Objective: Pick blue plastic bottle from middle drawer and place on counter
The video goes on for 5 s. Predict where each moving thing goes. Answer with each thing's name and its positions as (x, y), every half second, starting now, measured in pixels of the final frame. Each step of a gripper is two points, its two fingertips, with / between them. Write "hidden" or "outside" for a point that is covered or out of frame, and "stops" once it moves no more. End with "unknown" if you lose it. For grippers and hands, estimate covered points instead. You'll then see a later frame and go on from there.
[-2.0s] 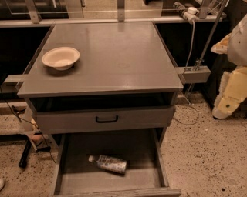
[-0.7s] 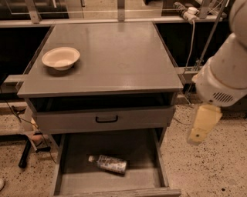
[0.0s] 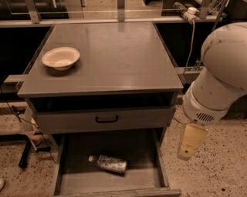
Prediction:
robot gripper with yellow fingers: (183, 158)/(184, 98) (156, 175)/(165, 123) (140, 182)/(152, 134) (131, 183)/(144, 139) (121, 184)/(136, 144) (110, 179)/(126, 144) (107, 179)/(123, 145) (104, 184)/(120, 150) (103, 188)/(118, 156) (103, 185)/(117, 155) (103, 183)/(116, 154)

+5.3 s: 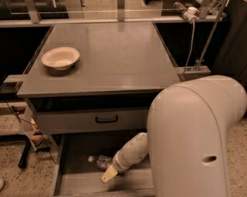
clear plastic bottle with blue label: (109, 164) (109, 164) (109, 164) (107, 164) (107, 164) (108, 163) (113, 160) (121, 160) (130, 162) (137, 162) (142, 161)
robot gripper with yellow fingers: (103, 181)/(115, 154) (102, 181)/(115, 154) (102, 180)/(115, 154) (106, 175)/(113, 160) (107, 172)/(113, 162) (108, 172)/(114, 162) (112, 169)/(118, 159) (120, 170)/(126, 159) (128, 173)/(135, 161) (135, 172)/(142, 160) (141, 172)/(148, 159)

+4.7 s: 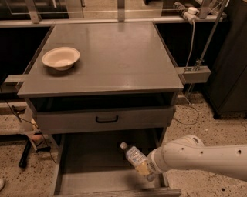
clear plastic bottle with blue label: (139, 161) (144, 161) (149, 160) (149, 153) (148, 146) (149, 138) (154, 126) (152, 108) (147, 92) (142, 78) (138, 67)
robot gripper with yellow fingers: (138, 172)/(145, 160) (143, 172)/(150, 159) (148, 173)/(156, 159) (147, 167)/(156, 152) (147, 160)/(155, 146) (148, 152)/(157, 137) (152, 142)/(162, 125) (150, 124)/(160, 107) (144, 107)/(154, 90) (139, 90)/(149, 74) (135, 78)/(144, 63)

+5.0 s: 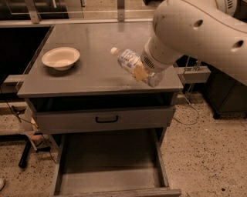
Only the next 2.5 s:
clear plastic bottle with blue label: (138, 67) (134, 64) (131, 62) (128, 61) (126, 63) (126, 63)
robot gripper with yellow fingers: (135, 78)/(144, 63) (132, 75)/(140, 61) (129, 71)/(136, 58) (126, 70)/(133, 57) (125, 70)/(132, 58) (125, 70)/(132, 58)

